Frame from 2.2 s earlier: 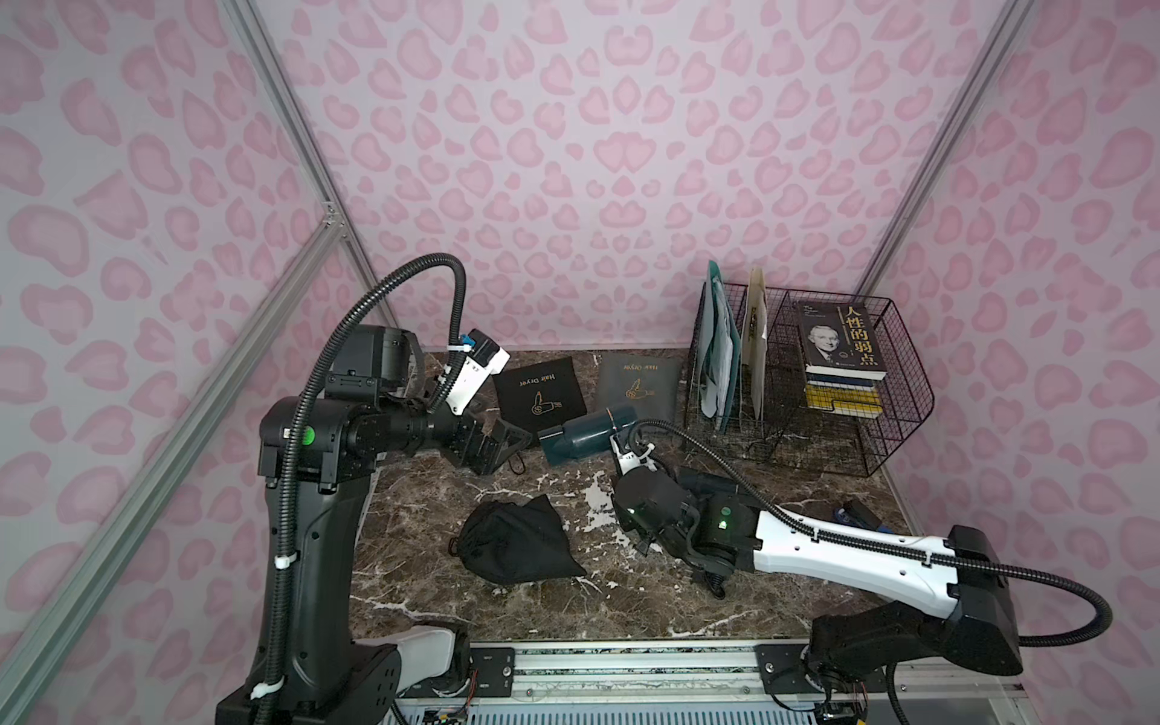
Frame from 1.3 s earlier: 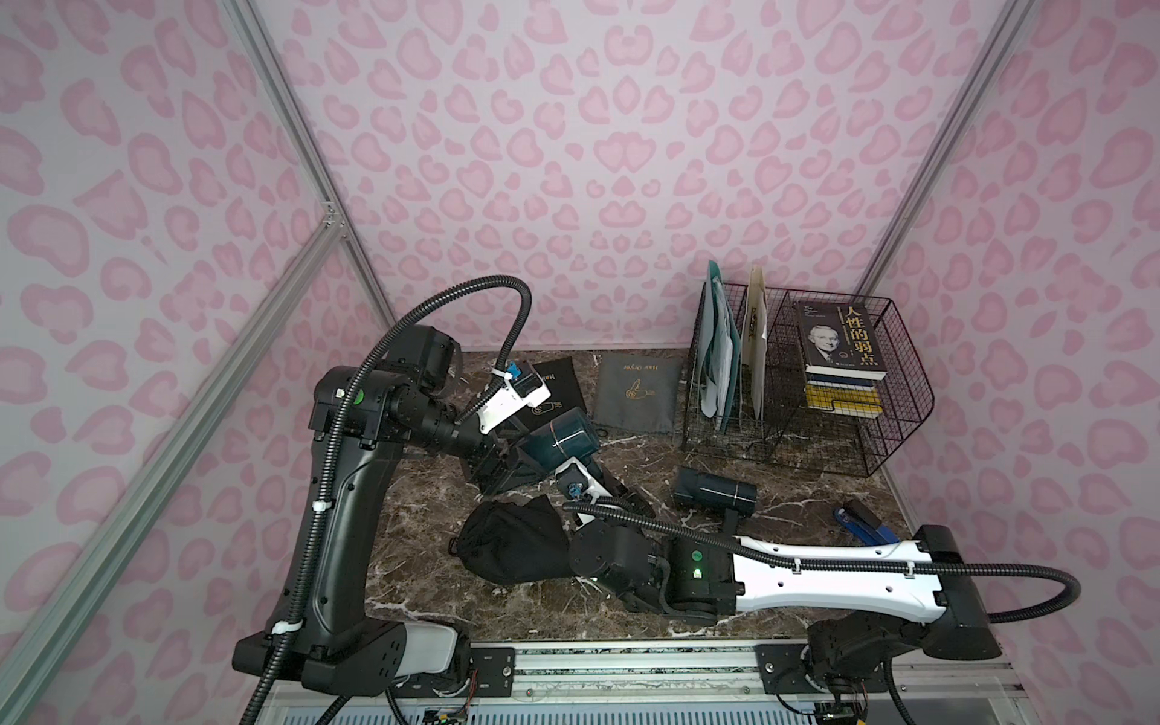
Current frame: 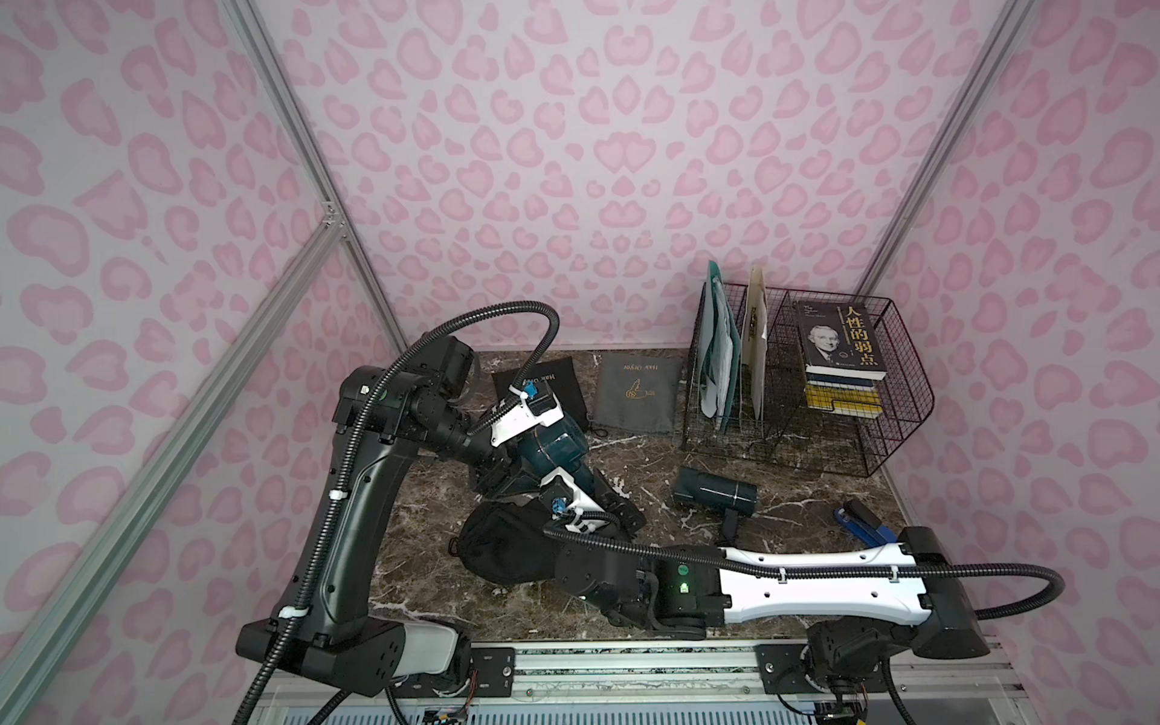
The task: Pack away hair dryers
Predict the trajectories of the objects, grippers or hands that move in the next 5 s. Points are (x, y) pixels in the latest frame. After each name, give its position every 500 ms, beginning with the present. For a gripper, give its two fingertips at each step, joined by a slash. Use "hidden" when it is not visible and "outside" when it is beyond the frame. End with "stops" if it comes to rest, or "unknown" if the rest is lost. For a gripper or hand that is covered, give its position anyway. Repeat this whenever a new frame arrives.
dark teal folding hair dryer: (560, 464) (562, 459) (558, 451) (567, 459) (571, 462) (571, 462) (560, 471) (547, 484) (550, 472) (556, 458) (558, 446)
left gripper: (542, 477)/(513, 497) (542, 471)/(515, 493) (544, 459)/(518, 480) (553, 471)/(531, 489) (555, 475)/(535, 491) (555, 475)/(535, 491) (549, 486)/(529, 504) (559, 492)/(540, 512) (566, 477)/(551, 497) (574, 462)/(559, 481) (577, 449)/(563, 468)
right gripper: (585, 497)/(604, 486) (585, 493)/(604, 482) (582, 498)/(607, 478) (636, 471)/(649, 449) (629, 495)/(640, 469) (613, 506)/(627, 478) (602, 515)/(614, 491) (592, 531)/(598, 504) (585, 516)/(593, 493) (583, 496)/(595, 478) (597, 483)/(609, 465)

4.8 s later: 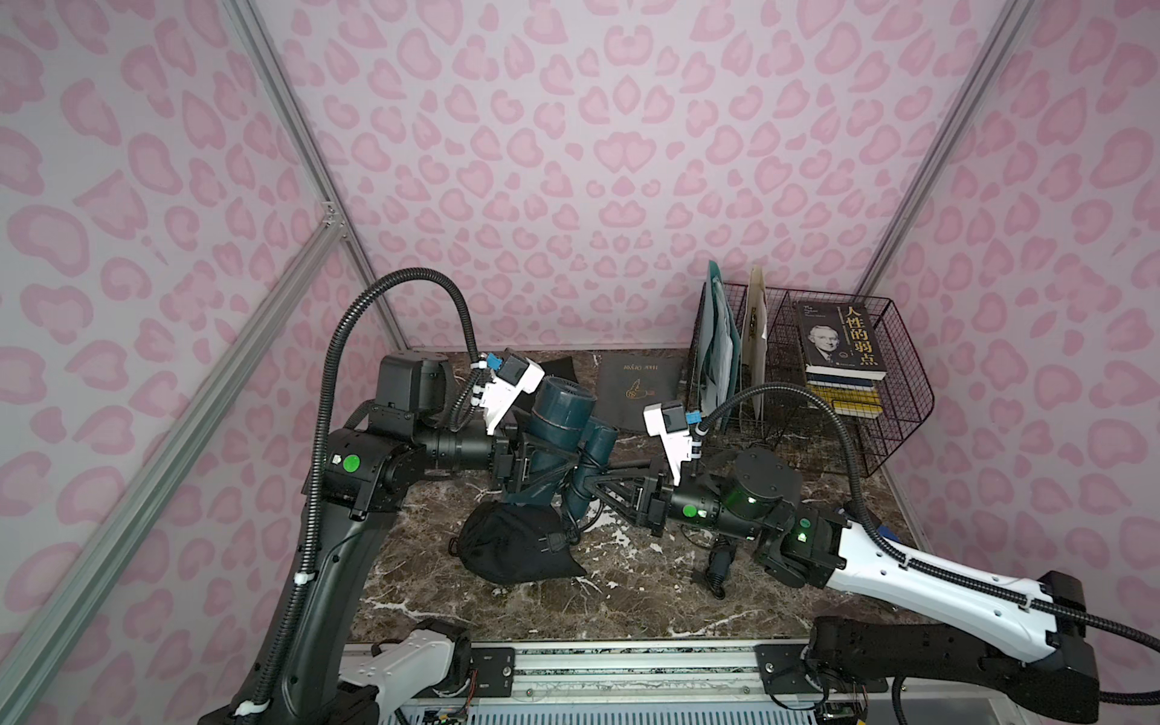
dark teal folding hair dryer: (558, 449) (557, 440) (559, 442) (563, 442) (565, 442) (585, 431) (642, 419) (669, 420) (671, 428) stops
left gripper: (578, 453)/(564, 471) (575, 443)/(562, 462) (577, 443)/(565, 463) (581, 444)/(567, 464) (583, 446)/(569, 465) (584, 439)/(570, 459) (549, 430)/(530, 451) (536, 425)/(514, 444) (543, 425)/(521, 438) stops
right gripper: (587, 488)/(602, 469) (613, 475)/(620, 457) (593, 472)/(603, 455) (574, 474)/(588, 458) (574, 472)/(587, 456) (590, 457)/(601, 445) (643, 450)/(654, 438) (668, 453)/(679, 440) stops

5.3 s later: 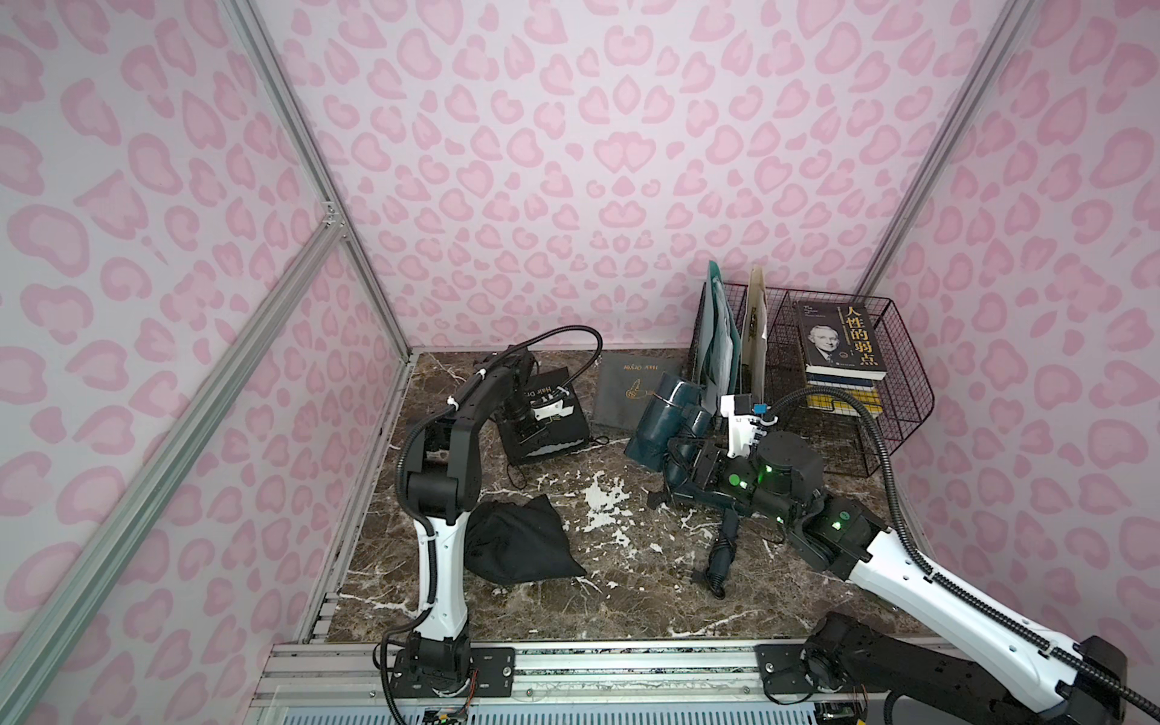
dark teal folding hair dryer: (671, 431) (639, 462) (618, 489) (604, 508) (591, 521) (593, 525) (592, 525) (592, 519) (602, 509) (610, 499) (619, 494)
black drawstring pouch with gold print: (542, 417) (551, 441) (556, 458) (567, 467) (575, 476) (588, 476) (591, 477) (598, 465) (618, 447) stops
left gripper: (540, 433)/(531, 437) (551, 438)/(543, 441) (567, 443)/(560, 447) (583, 453)/(576, 457) (590, 469)/(583, 473) (588, 483)/(580, 487) (586, 486)/(579, 490) (577, 496)/(570, 499) (570, 505)/(563, 509) stops
right gripper: (671, 460)/(681, 446) (642, 482)/(653, 469) (623, 507)/(633, 495) (610, 523)/(620, 511) (599, 533)/(609, 521) (600, 534)/(609, 521) (596, 532)/(605, 519) (596, 526)/(605, 514) (611, 520)/(620, 507) (623, 512)/(633, 499) (634, 504)/(643, 491)

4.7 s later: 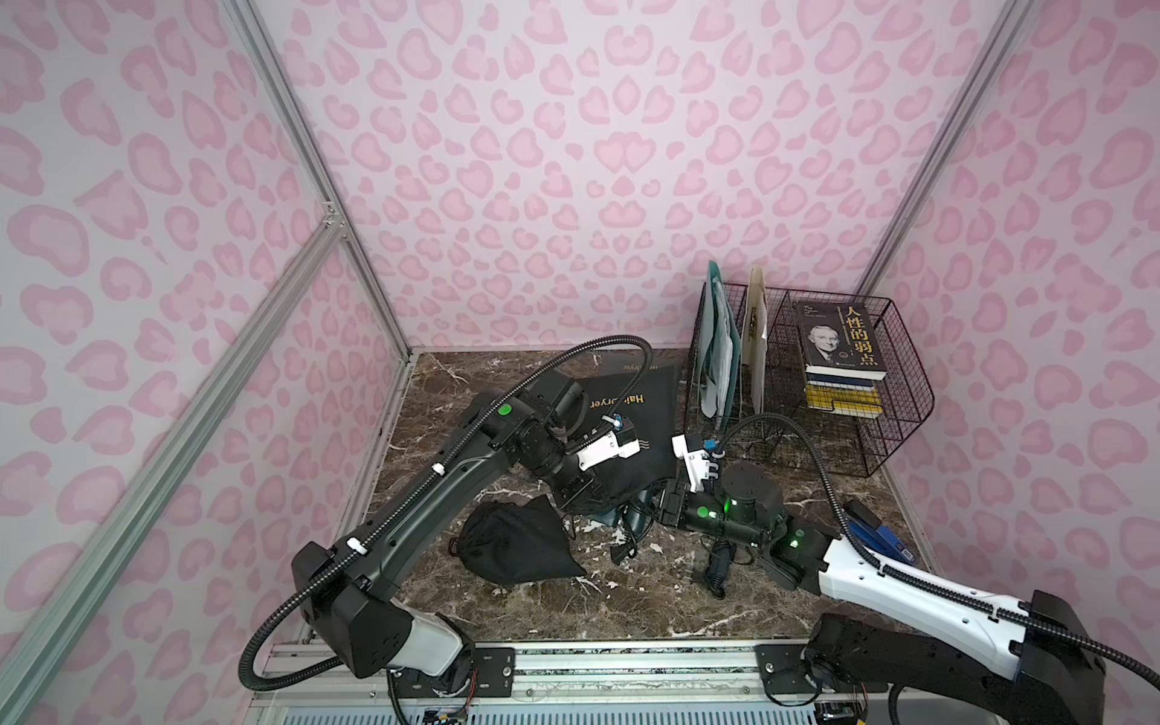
dark teal folding hair dryer: (613, 495) (623, 494) (633, 493) (636, 493) (636, 495) (638, 493) (629, 492) (626, 493) (637, 503) (642, 511) (630, 527)
black drawstring pouch with gold print: (620, 439) (624, 449) (631, 457) (633, 464) (633, 468) (636, 469) (629, 465) (628, 470) (639, 476) (639, 497) (616, 540)
left gripper: (571, 507)/(564, 511) (570, 517)/(563, 520) (569, 522)/(562, 526) (575, 529)/(567, 533) (573, 536)/(565, 540) (573, 533)/(565, 537) (570, 530)/(563, 534) (571, 526)/(560, 532) (590, 511)/(560, 525) (602, 498)/(567, 514) (605, 496)/(569, 510)
right gripper: (627, 507)/(636, 495) (638, 502)/(648, 489) (651, 498)/(660, 486) (656, 498)/(665, 486) (654, 500)/(663, 488) (654, 500)/(663, 488) (641, 496)/(650, 483) (637, 497)/(646, 484) (650, 507)/(659, 492) stops

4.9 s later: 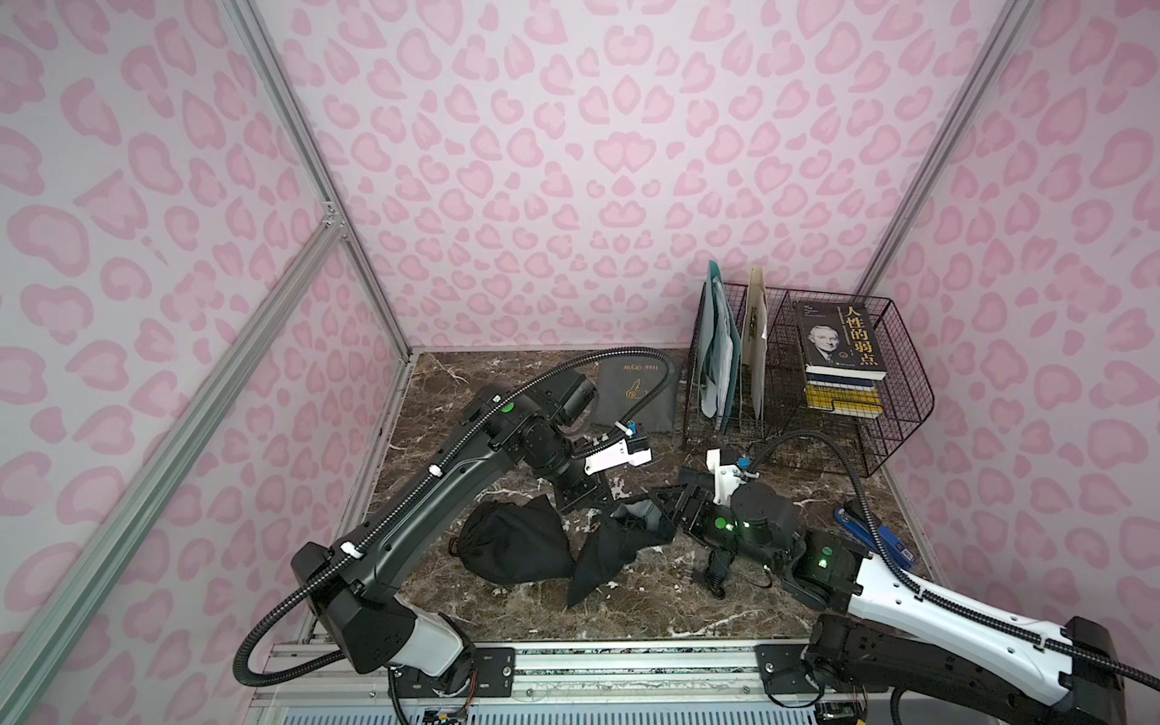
black drawstring pouch with gold print: (616, 542) (614, 535) (611, 527) (614, 523) (616, 519) (620, 514) (623, 510) (618, 515) (614, 520) stops
left gripper: (604, 498)/(567, 513) (611, 489)/(573, 500) (618, 479)/(579, 487) (622, 477)/(588, 481) (625, 474)/(603, 476) (627, 469)/(614, 470) (626, 467)/(617, 469) (621, 472)/(612, 473) (616, 477)/(607, 478) (609, 483)/(599, 485) (601, 483)/(587, 486)
right gripper: (656, 513)/(663, 489) (651, 515)/(658, 493) (646, 516)/(653, 496) (652, 513)/(657, 491) (656, 508)/(660, 485) (656, 515)/(660, 492) (654, 523)/(658, 501) (637, 529)/(641, 506) (620, 534)/(625, 511) (622, 535)/(626, 513) (628, 527)/(631, 509)

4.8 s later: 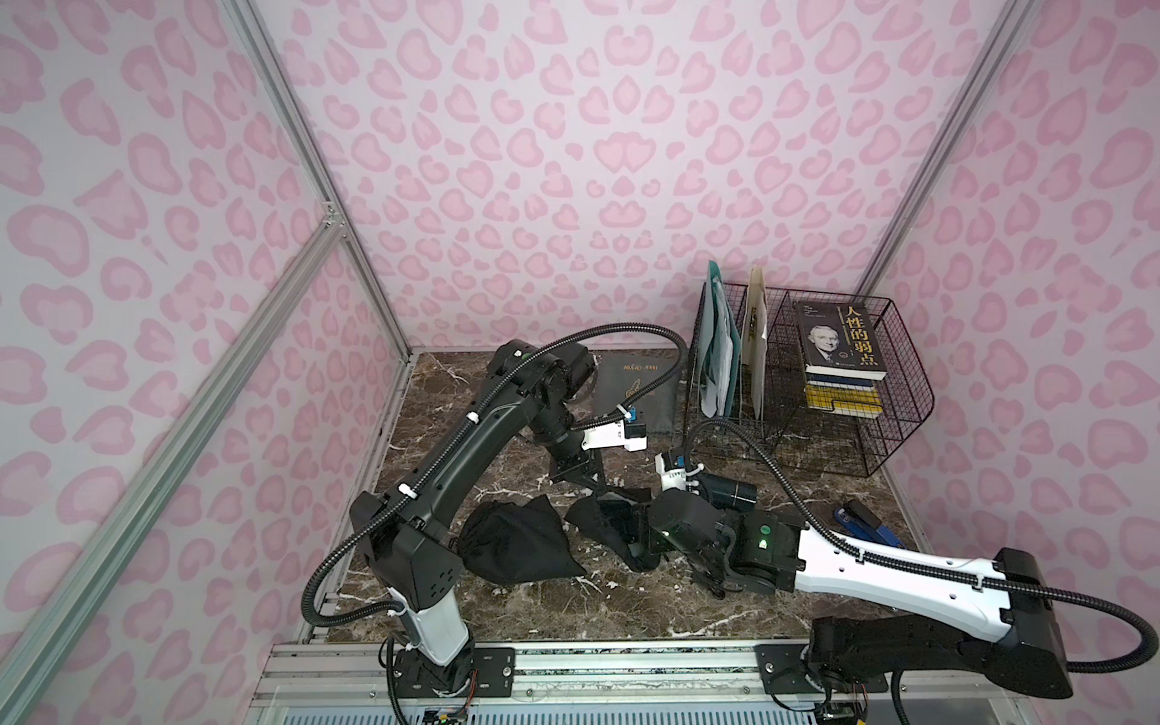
dark teal folding hair dryer: (616, 526) (604, 524) (592, 522) (588, 520) stops
black drawstring pouch with gold print: (614, 524) (606, 521) (598, 519) (596, 515) stops
left gripper: (604, 488)/(593, 489) (596, 476)/(578, 481) (589, 465)/(564, 472) (547, 489)/(515, 507) (524, 557)/(490, 577) (527, 572)/(496, 592) (540, 565)/(511, 582) (542, 547)/(522, 560) (547, 534)/(529, 547) (552, 521)/(535, 533) (556, 507)/(542, 520)
right gripper: (631, 533)/(634, 513) (623, 519)/(626, 504) (615, 506)/(618, 495) (608, 494)/(611, 487) (608, 485)/(612, 478) (605, 483)/(609, 476) (605, 480)/(609, 473) (604, 480)/(607, 473) (604, 485)/(607, 478) (604, 490)/(607, 483) (604, 495)/(607, 488)

